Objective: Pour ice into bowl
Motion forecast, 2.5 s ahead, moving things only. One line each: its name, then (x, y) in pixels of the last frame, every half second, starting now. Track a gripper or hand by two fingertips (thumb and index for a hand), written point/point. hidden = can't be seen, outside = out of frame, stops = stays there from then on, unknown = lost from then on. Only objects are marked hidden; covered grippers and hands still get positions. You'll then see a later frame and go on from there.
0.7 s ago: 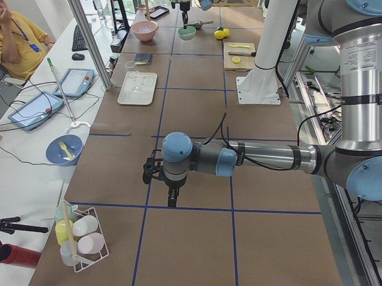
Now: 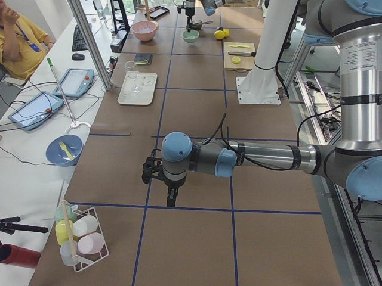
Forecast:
human hand on the left: (7, 10)/(14, 10) (14, 15)/(21, 14) (21, 21)/(27, 18) (19, 23)/(24, 22) (16, 24)/(22, 26) (18, 26)/(23, 28)
human hand on the right: (51, 47)/(54, 45) (51, 47)/(54, 45) (51, 47)/(54, 45) (53, 43)/(56, 43) (54, 39)/(57, 41) (51, 45)/(54, 47)
robot's right gripper: (189, 32)/(189, 32) (189, 34)/(189, 34) (187, 29)/(186, 26) (185, 9)/(184, 3) (195, 4)/outside (195, 4)/outside

